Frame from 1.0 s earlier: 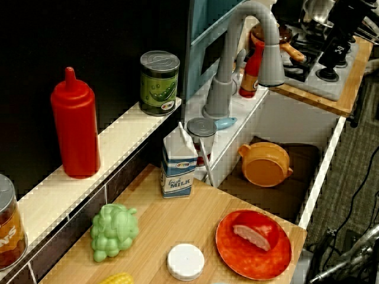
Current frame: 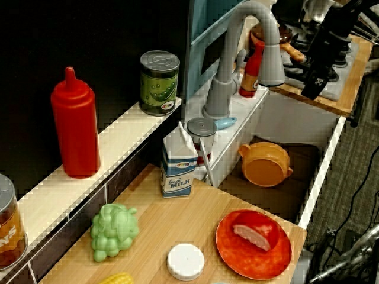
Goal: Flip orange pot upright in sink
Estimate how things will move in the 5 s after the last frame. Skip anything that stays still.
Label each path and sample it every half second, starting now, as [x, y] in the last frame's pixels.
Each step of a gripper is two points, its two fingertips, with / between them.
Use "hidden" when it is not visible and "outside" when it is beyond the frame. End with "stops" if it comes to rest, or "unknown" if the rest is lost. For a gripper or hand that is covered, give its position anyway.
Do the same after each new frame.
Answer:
black robot gripper: [309, 98]/[307, 89] [297, 110]/[296, 101] [286, 122]/[286, 114] [279, 133]/[278, 124] [275, 142]/[273, 133] [273, 149]/[271, 138] [271, 156]/[268, 144] [267, 161]/[265, 149] [265, 163]/[265, 150] [266, 154]/[272, 142] [267, 144]/[279, 131]

